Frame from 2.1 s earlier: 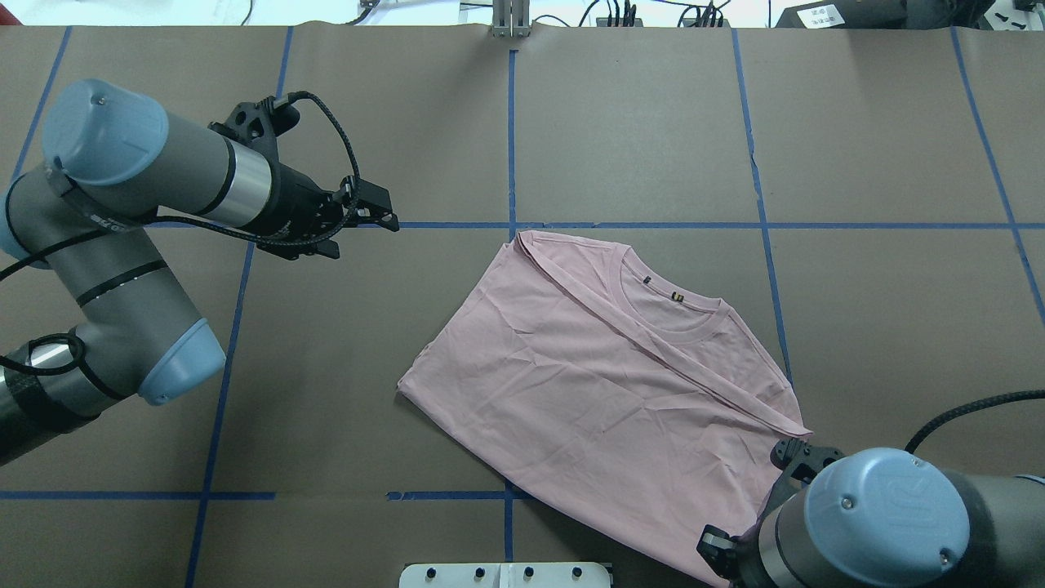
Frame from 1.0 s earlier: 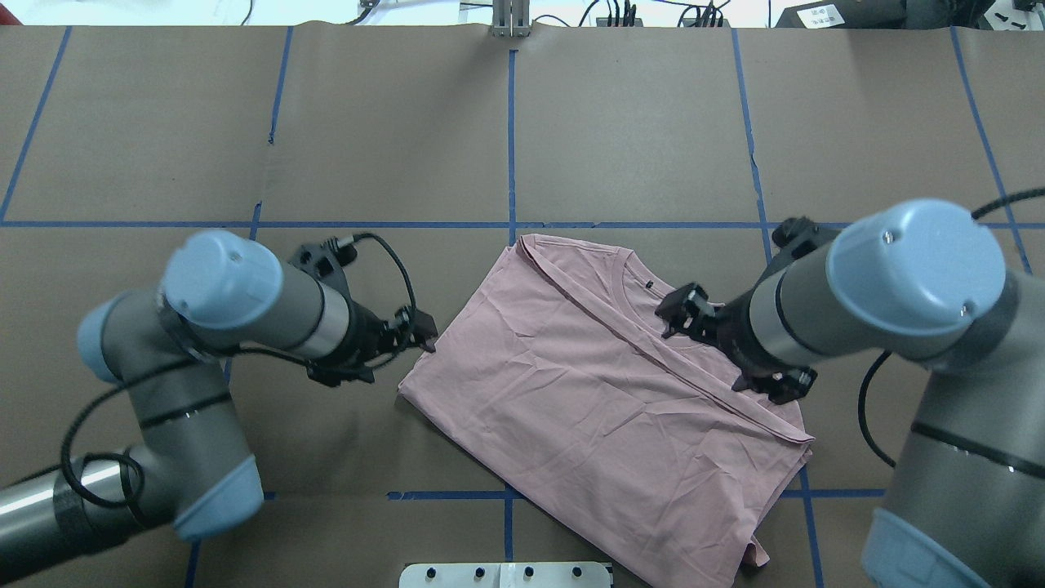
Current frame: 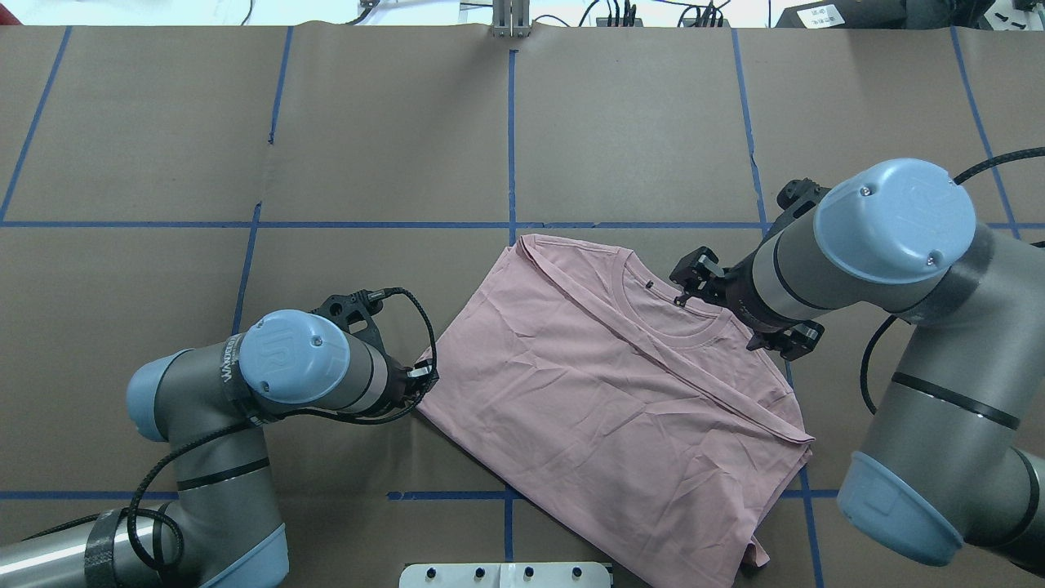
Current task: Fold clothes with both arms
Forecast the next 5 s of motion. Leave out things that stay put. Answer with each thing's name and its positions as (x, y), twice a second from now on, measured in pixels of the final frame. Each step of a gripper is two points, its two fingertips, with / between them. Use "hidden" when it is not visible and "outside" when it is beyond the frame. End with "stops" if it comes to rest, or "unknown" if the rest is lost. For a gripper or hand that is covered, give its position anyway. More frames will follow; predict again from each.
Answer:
pink T-shirt: (607, 405) (607, 402) (567, 373) (523, 342) (500, 305) stops
robot's left gripper: (403, 402)/(422, 394) (404, 378)/(404, 378) (373, 310)/(374, 309) (377, 201)/(378, 201) (388, 143)/(388, 143) (361, 155)/(373, 149) (354, 162)/(368, 156) stops
robot's right gripper: (686, 298)/(748, 341) (689, 300)/(750, 343) (689, 299)/(750, 344) (687, 297)/(746, 343) (664, 297)/(724, 342) (591, 353)/(651, 393) (564, 389)/(618, 427) (569, 406)/(617, 439) (572, 423)/(613, 450) (572, 431)/(610, 455) (572, 437)/(605, 457)

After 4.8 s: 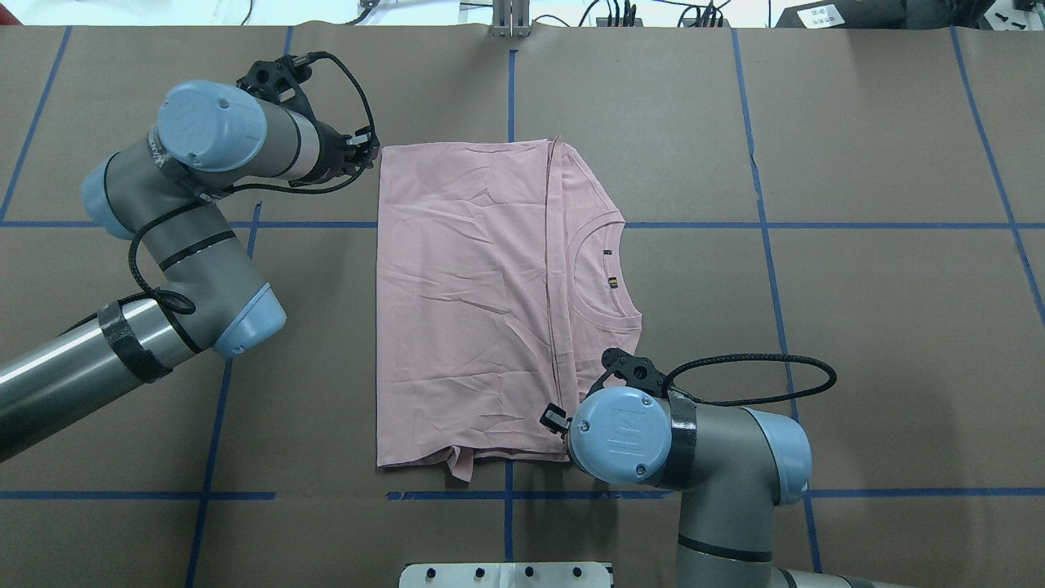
robot's left gripper: (356, 169)/(370, 163) (354, 171)/(369, 164) (354, 171)/(368, 164) (354, 170)/(369, 164) (353, 171)/(368, 164) (351, 172)/(366, 166) (368, 198)/(383, 190) (385, 338)/(404, 326) (375, 431)/(399, 414) (367, 459)/(393, 441) (371, 471)/(395, 454)
robot's right gripper: (571, 434)/(606, 456) (573, 440)/(603, 457) (571, 442)/(599, 457) (573, 442)/(599, 456) (571, 439)/(598, 453) (576, 441)/(578, 442) (565, 439)/(567, 440) stops

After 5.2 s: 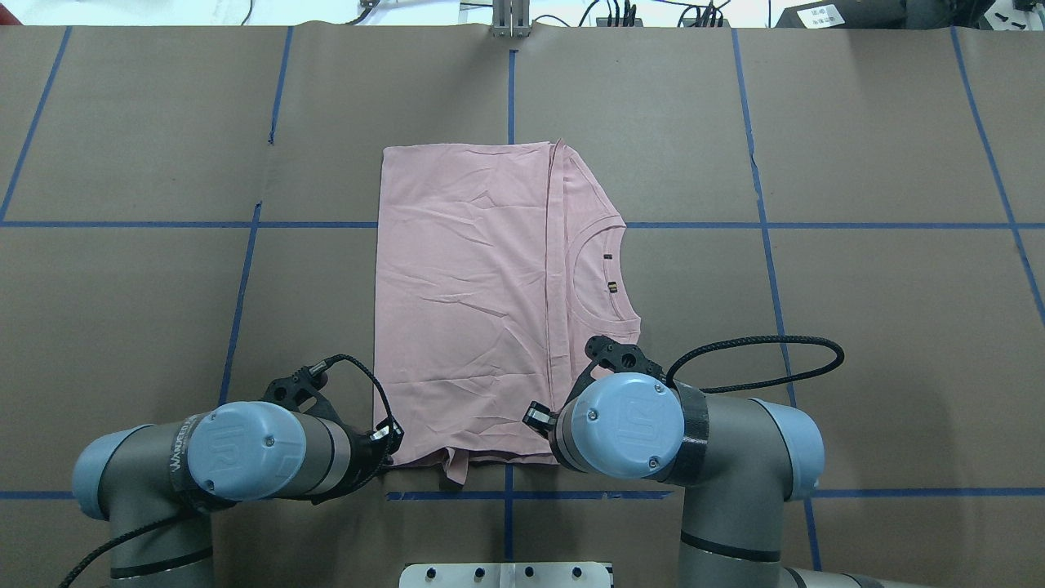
pink T-shirt: (500, 305) (502, 311) (513, 340) (513, 317) (516, 272) (509, 256) (510, 246) stops
robot's left gripper: (375, 469)/(392, 456) (384, 465)/(384, 464) (384, 469)/(385, 469) (409, 351)/(410, 350) (405, 236)/(406, 236) (401, 202)/(402, 202) (400, 171)/(401, 171) (374, 133)/(395, 124) (289, 115)/(310, 110) (78, 100)/(99, 105) outside
robot's right gripper: (564, 440)/(566, 441) (568, 445)/(569, 446) (581, 469)/(583, 470) (585, 375)/(587, 377) (564, 230)/(565, 232) (558, 165)/(559, 166) (562, 151)/(567, 158) (577, 95)/(610, 140) (695, 92)/(739, 127) (923, 87)/(980, 102) outside

